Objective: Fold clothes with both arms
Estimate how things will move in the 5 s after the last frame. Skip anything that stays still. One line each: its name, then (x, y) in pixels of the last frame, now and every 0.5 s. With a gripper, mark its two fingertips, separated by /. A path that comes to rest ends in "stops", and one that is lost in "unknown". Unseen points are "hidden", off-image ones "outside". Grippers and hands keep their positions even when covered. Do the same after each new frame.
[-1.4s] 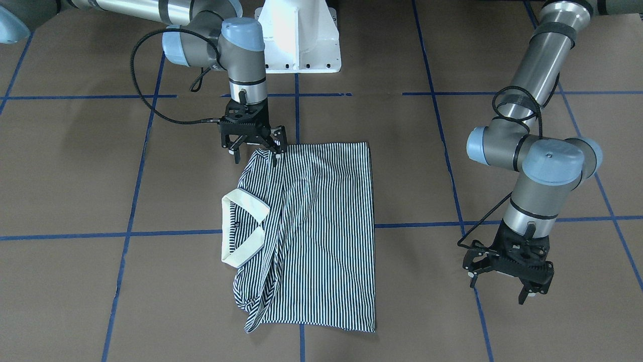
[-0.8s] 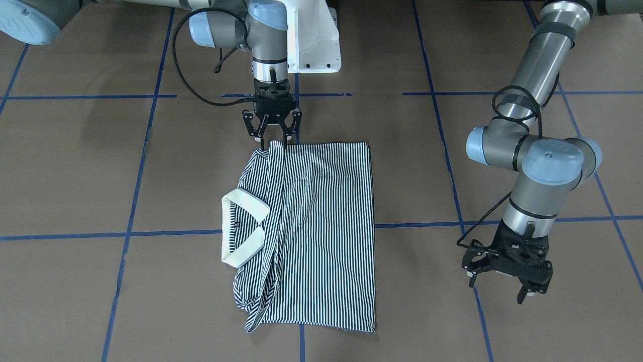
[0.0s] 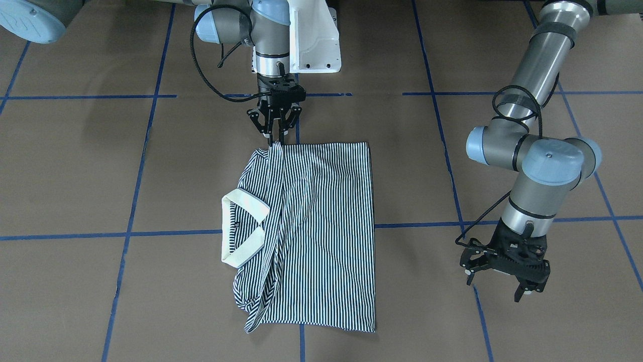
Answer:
robot's left gripper: (514, 299)/(470, 283) (513, 298)/(469, 283) (506, 295)/(463, 280) (499, 285)/(457, 270) (498, 283)/(457, 268) (495, 282)/(454, 267) (483, 274)/(442, 259) (435, 228)/(400, 214) (385, 171)/(355, 164) (369, 163)/(348, 160) (363, 158)/(344, 155)
robot's right gripper: (282, 143)/(273, 145) (282, 141)/(281, 141) (286, 133)/(285, 133) (275, 138)/(274, 138) (258, 138)/(257, 138) (257, 127)/(256, 127) (265, 129)/(247, 130) (267, 132)/(233, 136) (261, 139)/(228, 142) stops

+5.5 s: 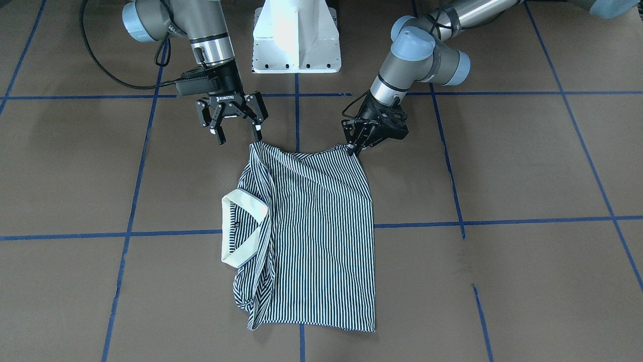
striped shirt with white collar: (304, 238) (306, 235) (309, 232) (311, 230) (311, 230) (311, 230) (311, 230) (311, 229) (310, 203) (309, 178) (309, 170)
robot's left gripper: (355, 156)/(348, 155) (363, 149)/(363, 149) (372, 144)/(372, 144) (372, 144)/(372, 144) (372, 144)/(371, 144) (370, 143)/(370, 143) (370, 144)/(370, 143) (370, 144)/(370, 144) (368, 142)/(368, 142) (362, 108)/(361, 108) (364, 72)/(364, 72)
robot's right gripper: (259, 141)/(225, 144) (258, 145)/(226, 146) (264, 154)/(238, 151) (277, 156)/(255, 150) (281, 150)/(260, 141) (285, 152)/(265, 144) (285, 149)/(267, 141) (281, 147)/(273, 143) (277, 145)/(277, 145) (257, 120)/(256, 120) (246, 80)/(245, 80)

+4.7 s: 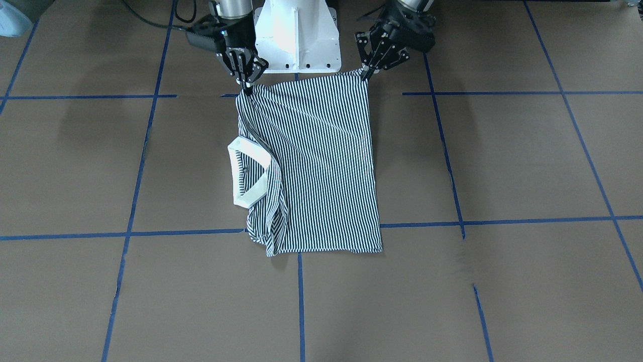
striped shirt with white collar: (308, 167) (309, 172) (310, 177) (310, 181) (310, 183) (309, 185) (309, 185) (309, 185) (307, 187) (303, 192) (299, 197)
robot's left gripper: (363, 83)/(363, 83) (359, 82)/(359, 82) (364, 110)/(363, 110) (371, 148)/(371, 148) (375, 187)/(375, 187) (376, 196)/(376, 196) (394, 198)/(375, 194) (424, 201)/(386, 189) stops
robot's right gripper: (250, 97)/(249, 97) (249, 88)/(249, 88) (250, 123)/(249, 123) (266, 171)/(265, 170) (265, 197)/(264, 197) (262, 204)/(261, 203) (276, 209)/(260, 202) (302, 193)/(267, 185) (297, 185)/(262, 181) (285, 206)/(250, 200) (255, 247)/(217, 238)

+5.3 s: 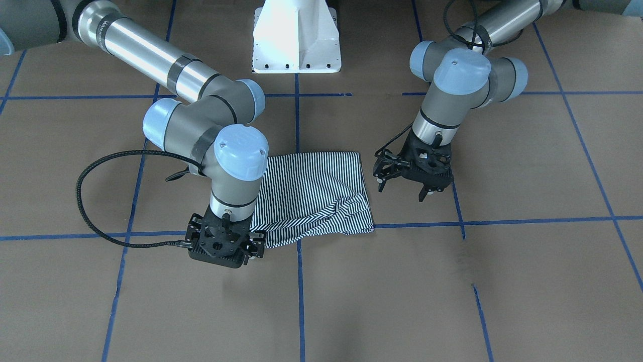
robot's left gripper: (418, 200)/(381, 191) (389, 195)/(354, 188) (377, 195)/(344, 190) (395, 219)/(359, 217) (447, 261)/(408, 257) (447, 234)/(406, 224) (528, 170)/(479, 156) (630, 138)/(578, 124) outside outside outside
robot's right gripper: (245, 260)/(204, 251) (244, 262)/(202, 253) (241, 261)/(199, 252) (239, 260)/(197, 251) (231, 257)/(188, 249) (192, 245)/(146, 244) (54, 199)/(1, 208) outside outside outside outside

